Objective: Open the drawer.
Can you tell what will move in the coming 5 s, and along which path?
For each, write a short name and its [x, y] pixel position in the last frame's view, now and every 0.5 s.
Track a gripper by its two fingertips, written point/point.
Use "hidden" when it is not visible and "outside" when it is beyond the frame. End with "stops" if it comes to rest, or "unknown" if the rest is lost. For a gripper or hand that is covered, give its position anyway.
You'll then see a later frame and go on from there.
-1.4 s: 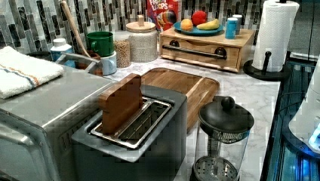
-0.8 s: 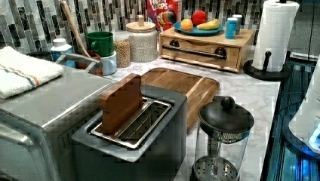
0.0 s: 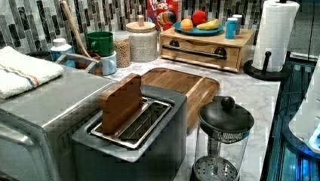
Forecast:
wooden drawer with black handle: [205, 49] [205, 49] [205, 49] [205, 49] [205, 49] [205, 49] [205, 49] [205, 49] [202, 51] [198, 54] [194, 57]
black robot gripper: outside [162, 14]/[176, 10] [170, 14]/[185, 10] [170, 22]/[183, 16] [171, 37]/[183, 31] [176, 53]/[187, 46] [176, 58]/[189, 50] [177, 60]/[190, 52] [174, 64]/[186, 55] [169, 68]/[180, 59] [163, 71]/[175, 62]

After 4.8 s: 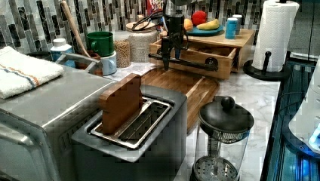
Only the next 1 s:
wooden drawer with black handle: [195, 55] [192, 58] [188, 62]
black robot gripper: [166, 70]/[177, 61] [158, 73]/[172, 64] [150, 75]/[168, 66]

